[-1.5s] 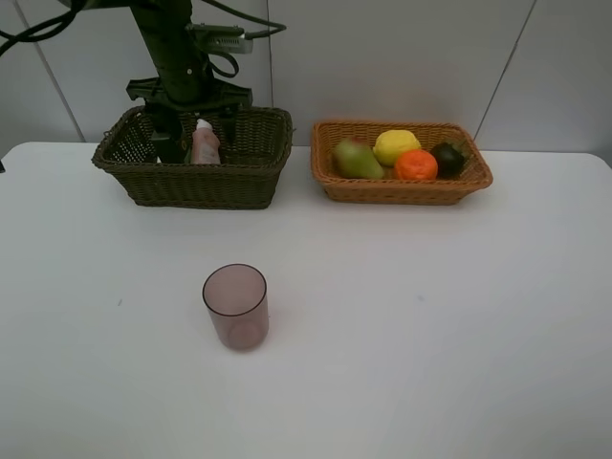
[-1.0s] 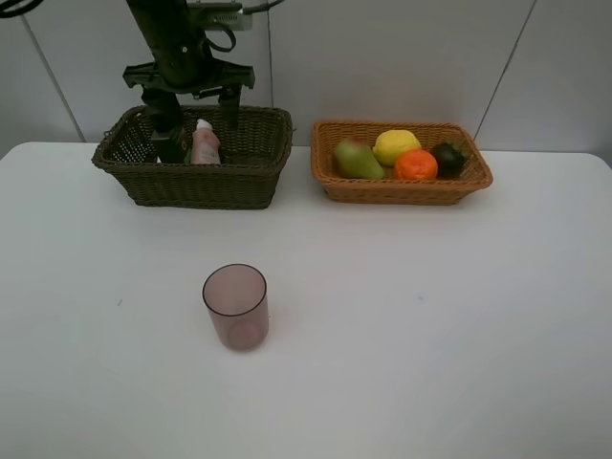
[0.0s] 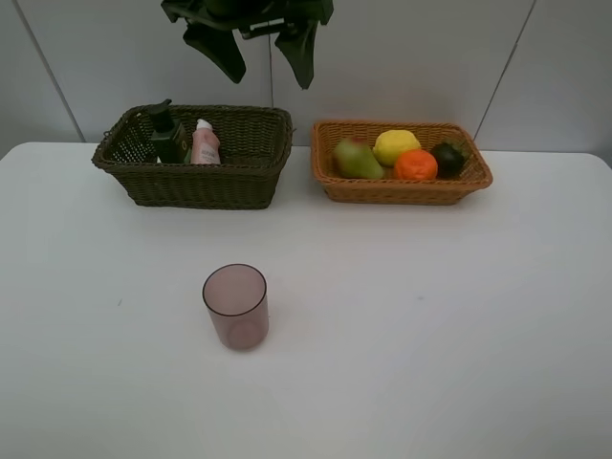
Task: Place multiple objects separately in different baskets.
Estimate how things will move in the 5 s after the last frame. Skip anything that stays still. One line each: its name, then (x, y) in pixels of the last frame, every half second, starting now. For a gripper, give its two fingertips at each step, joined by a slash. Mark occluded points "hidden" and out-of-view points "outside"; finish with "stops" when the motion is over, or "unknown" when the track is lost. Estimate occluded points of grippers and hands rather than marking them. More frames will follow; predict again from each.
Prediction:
translucent pink cup: (236, 307) (236, 307) (236, 307) (236, 307) (236, 307) (236, 307) (236, 307) (239, 306) (241, 305) (240, 305) (246, 266)
black robot gripper: (237, 83)/(305, 89) (211, 142)/(276, 156) (185, 200)/(246, 223) (174, 241)/(230, 268) (182, 257)/(232, 285) (191, 274)/(234, 302) (203, 283)/(228, 303) (209, 288)/(225, 301) (214, 292)/(223, 300) (213, 291)/(222, 299) (219, 252)/(228, 259)

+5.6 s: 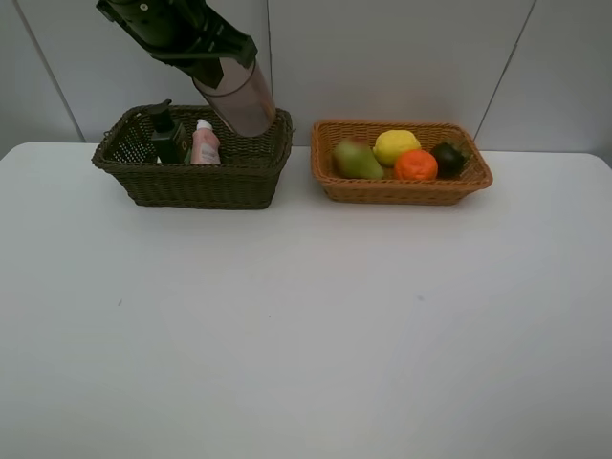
translucent pink cup: (236, 94) (242, 105) (232, 131) (225, 141) (230, 146) (243, 145) stops
black robot gripper: (208, 85)/(215, 89) (217, 98)/(224, 101) (207, 121)/(213, 124) (198, 128)/(208, 131) (174, 133)/(229, 133) (172, 133)/(232, 133) (155, 98)/(210, 106) outside outside outside outside

